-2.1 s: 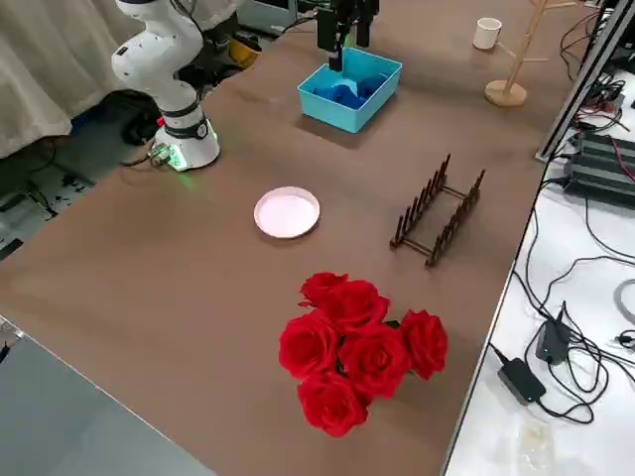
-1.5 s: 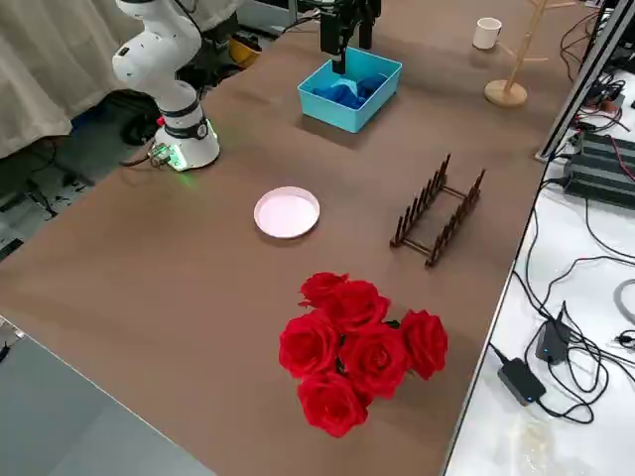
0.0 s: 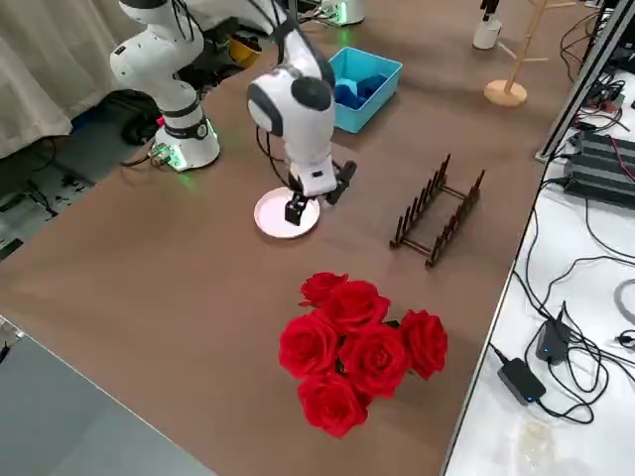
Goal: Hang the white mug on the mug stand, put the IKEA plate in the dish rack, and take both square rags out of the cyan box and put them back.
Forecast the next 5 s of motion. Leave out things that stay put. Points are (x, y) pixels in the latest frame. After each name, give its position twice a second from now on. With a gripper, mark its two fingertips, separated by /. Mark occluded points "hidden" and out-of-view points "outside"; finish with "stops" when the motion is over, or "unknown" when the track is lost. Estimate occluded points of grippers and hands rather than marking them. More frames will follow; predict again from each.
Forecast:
white mug: (487, 33) (496, 29) (505, 25) (510, 23) (514, 22) (518, 20) (521, 28) (523, 37) (525, 38) stops
pink plate: (287, 212) (287, 214) (288, 216) (304, 202) (330, 177) (357, 153) (379, 159) (398, 172) (415, 181) (432, 191) (439, 197)
robot's left gripper: (487, 17)/(485, 6) (487, 24)/(486, 20) (503, 12)/(503, 11) outside outside outside (533, 6)/(534, 5) (523, 12)/(532, 9) outside outside outside
robot's right gripper: (296, 223)/(311, 200) (291, 247)/(301, 225) (293, 250)/(299, 234) (300, 236)/(300, 234) (319, 204)/(319, 203) (349, 155)/(349, 154) (368, 148)/(369, 148) (386, 153)/(387, 154) (405, 162)/(406, 162) (422, 169)/(422, 169) (422, 178)/(422, 179)

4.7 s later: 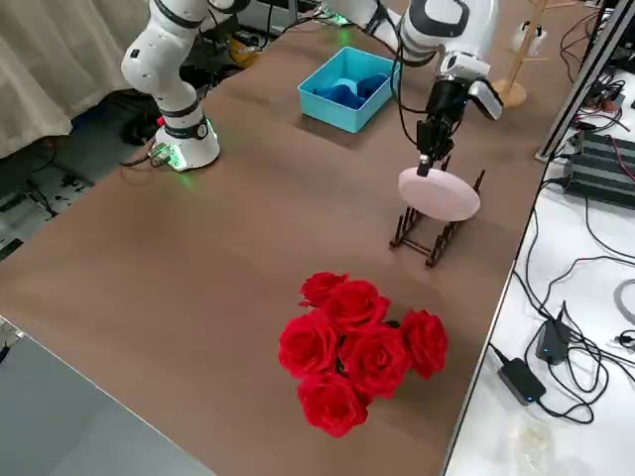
pink plate: (439, 194) (439, 199) (439, 204) (439, 208) (431, 205) (424, 202) (426, 199) (431, 195) (424, 197) (417, 199) (411, 200)
dark blue square rag: (371, 86) (371, 86) (371, 86) (371, 86) (371, 86) (371, 86) (381, 54) (393, 14) (420, 10) (448, 5) (475, 1)
robot's left gripper: outside outside (386, 33)/(404, 28) (364, 76)/(381, 69) (367, 94)/(383, 84) (371, 99)/(379, 93) (377, 92)/(380, 89) (388, 39)/(392, 36) outside outside outside
robot's right gripper: (423, 174)/(423, 174) (420, 184)/(420, 184) (417, 193)/(418, 193) (422, 188)/(422, 188) (418, 180)/(419, 181) (408, 177)/(409, 178) (416, 168)/(416, 169) (416, 170)/(416, 171) (413, 177)/(413, 178) (412, 179)/(413, 180) (409, 174)/(418, 184)

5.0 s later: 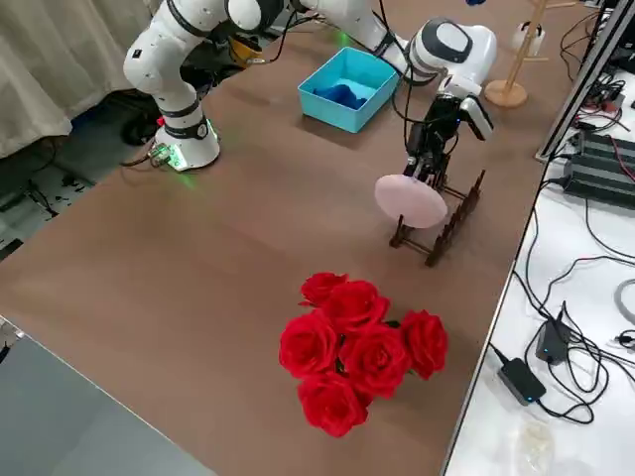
pink plate: (411, 200) (415, 202) (418, 204) (418, 205) (419, 207) (421, 212) (424, 218) stops
dark blue square rag: (475, 1) (477, 1) (478, 1) (479, 1) (480, 1) hidden hidden hidden (456, 30) (460, 19) (462, 12)
robot's left gripper: outside outside outside outside outside outside outside (472, 15)/(474, 14) (454, 36)/(456, 35) (460, 24)/(462, 22) (462, 14)/(465, 13)
robot's right gripper: (409, 174)/(418, 184) (408, 169)/(422, 184) (410, 172)/(421, 182) (413, 177)/(416, 181) (411, 174)/(419, 182) (410, 173)/(421, 183) (409, 165)/(427, 184) (412, 140)/(432, 152) (401, 75)/(427, 71) (382, 49)/(400, 26) (389, 43)/(398, 20)

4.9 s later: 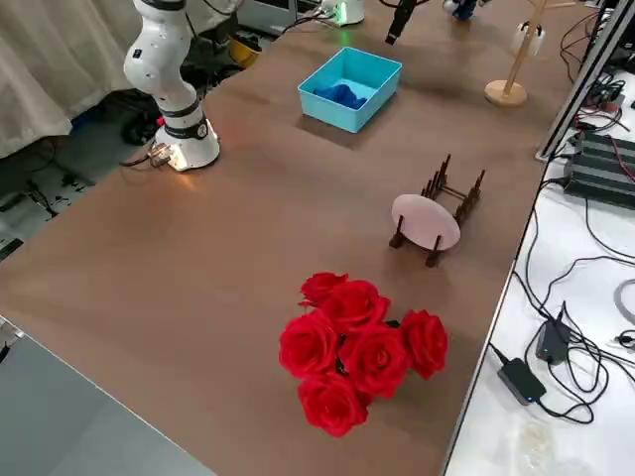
blue square rag: (339, 97) (339, 97) (339, 97) (339, 97) (341, 97) (343, 96) (361, 93) (345, 135) (329, 177) (318, 209) (326, 204)
dark blue square rag: (463, 8) (455, 26) (448, 44) (444, 49) (450, 31) (460, 4) (471, 0) (446, 4) (422, 8) (402, 11) hidden
robot's left gripper: (462, 13)/(464, 12) (466, 27)/(468, 25) (452, 53)/(454, 51) (446, 59)/(447, 57) (451, 35)/(453, 33) (460, 8)/(462, 7) outside outside outside (393, 28)/(396, 27) (372, 56)/(376, 55)
robot's right gripper: (389, 41)/(400, 18) (366, 55)/(374, 35) (343, 73)/(353, 57) (336, 83)/(345, 69) (337, 97)/(345, 86) (349, 93)/(349, 93) (368, 71)/(369, 70) (358, 102)/(358, 101) (347, 144)/(347, 143) (314, 199)/(315, 198) (310, 221)/(310, 220)

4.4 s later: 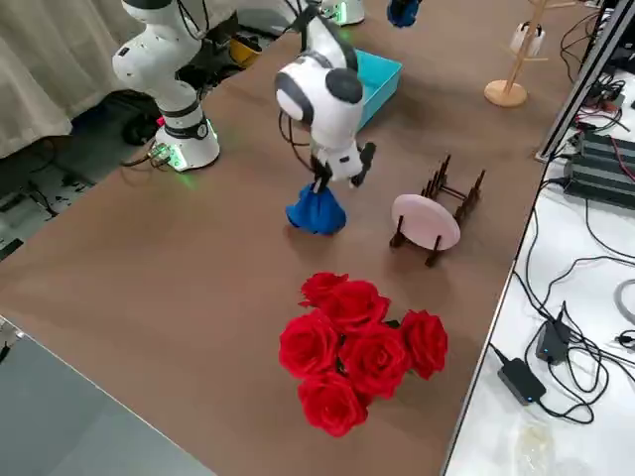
blue square rag: (316, 210) (324, 205) (332, 200) (335, 198) (337, 190) (343, 153) (348, 115) (352, 83) (346, 77) (341, 96) (340, 100)
dark blue square rag: (402, 11) hidden hidden hidden hidden hidden hidden hidden (369, 87) stops
robot's left gripper: (398, 20)/(402, 19) (375, 53)/(379, 52) (371, 55)/(384, 51) (394, 31)/(408, 24) outside outside outside outside stops
robot's right gripper: (319, 191)/(320, 190) (305, 221)/(305, 220) (341, 193)/(342, 192) (353, 174)/(353, 173) (333, 189)/(333, 188) (349, 122)/(350, 121) (367, 64)/(367, 63) (358, 64)/(358, 63) (352, 52)/(353, 51) (343, 62)/(346, 60) (362, 68)/(380, 55)

